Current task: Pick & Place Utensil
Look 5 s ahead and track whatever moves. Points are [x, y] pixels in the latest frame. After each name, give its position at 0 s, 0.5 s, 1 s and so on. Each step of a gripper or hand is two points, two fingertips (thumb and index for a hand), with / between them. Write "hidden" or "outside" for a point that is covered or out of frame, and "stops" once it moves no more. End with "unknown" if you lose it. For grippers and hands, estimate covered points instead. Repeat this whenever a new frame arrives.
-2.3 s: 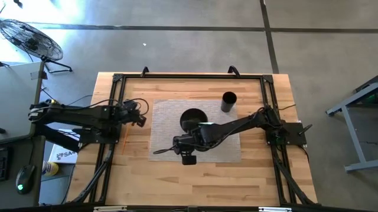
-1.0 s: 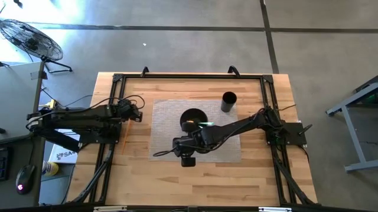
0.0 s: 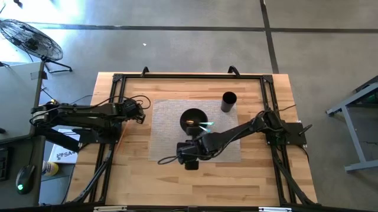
orange straw: [122, 137] [130, 137] [138, 136] [146, 136] [146, 136] [145, 137] [170, 117] [196, 97] hidden hidden hidden
robot's left gripper: [134, 111]/[134, 111] [153, 108]/[153, 108] [157, 120]/[157, 120] [155, 127]/[155, 127] [155, 127]/[155, 127] [155, 126]/[155, 128] [150, 126]/[148, 131] stops
robot's right gripper: [185, 147]/[185, 147] [171, 148]/[171, 147] [160, 137]/[161, 132] [148, 134]/[150, 127] [148, 133]/[149, 129] [149, 131]/[149, 131] [167, 119]/[167, 119] [217, 81]/[217, 81] [235, 78]/[235, 78] [230, 88]/[232, 88] [229, 84]/[234, 81]

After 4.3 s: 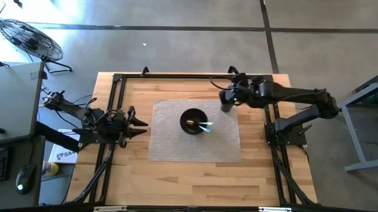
robot's left gripper: [148, 125]/[147, 130] [148, 125]/[147, 130] [149, 125]/[148, 130] [150, 122]/[150, 128] [153, 114]/[153, 119] [154, 119]/[153, 124] [152, 122]/[151, 128] [153, 124]/[152, 129] [153, 125]/[152, 130] [151, 121]/[151, 126] [150, 124]/[149, 129]
robot's right gripper: [232, 84]/[232, 84] [228, 87]/[232, 84] [229, 94]/[233, 90] [221, 121]/[221, 117] [234, 114]/[234, 110] [234, 120]/[234, 119] [239, 118]/[239, 118] [237, 118]/[237, 118] [237, 114]/[237, 114] stops

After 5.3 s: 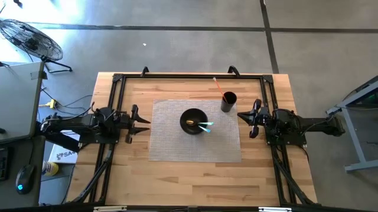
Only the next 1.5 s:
human hand: outside [35, 181]/[7, 180] [35, 181]/[17, 176] [35, 181]/[25, 173]

